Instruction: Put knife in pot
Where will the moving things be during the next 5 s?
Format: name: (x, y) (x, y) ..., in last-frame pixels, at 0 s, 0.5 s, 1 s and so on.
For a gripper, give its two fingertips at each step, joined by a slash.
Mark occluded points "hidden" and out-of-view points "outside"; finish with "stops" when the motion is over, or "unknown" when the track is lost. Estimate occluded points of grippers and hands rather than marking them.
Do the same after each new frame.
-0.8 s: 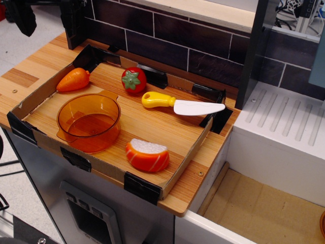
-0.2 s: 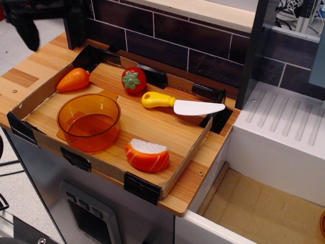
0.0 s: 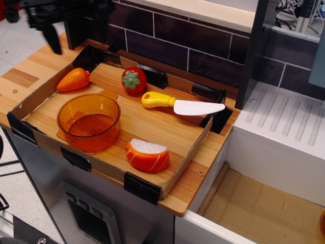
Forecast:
toy knife with yellow handle and white blade: (183, 105) (183, 105) (183, 105) (184, 104) (185, 104) (186, 101) (194, 74) (140, 60) (114, 84) (101, 96) (103, 110)
black robot gripper: (58, 54)/(104, 42) (109, 68)/(137, 47) (154, 87)/(173, 63) (161, 100)/(176, 77) (167, 112)/(179, 91) (170, 114)/(175, 101) (176, 89)/(179, 76) (122, 77)/(126, 64) (98, 100)/(109, 84) (87, 111)/(99, 94) (86, 110)/(107, 89)

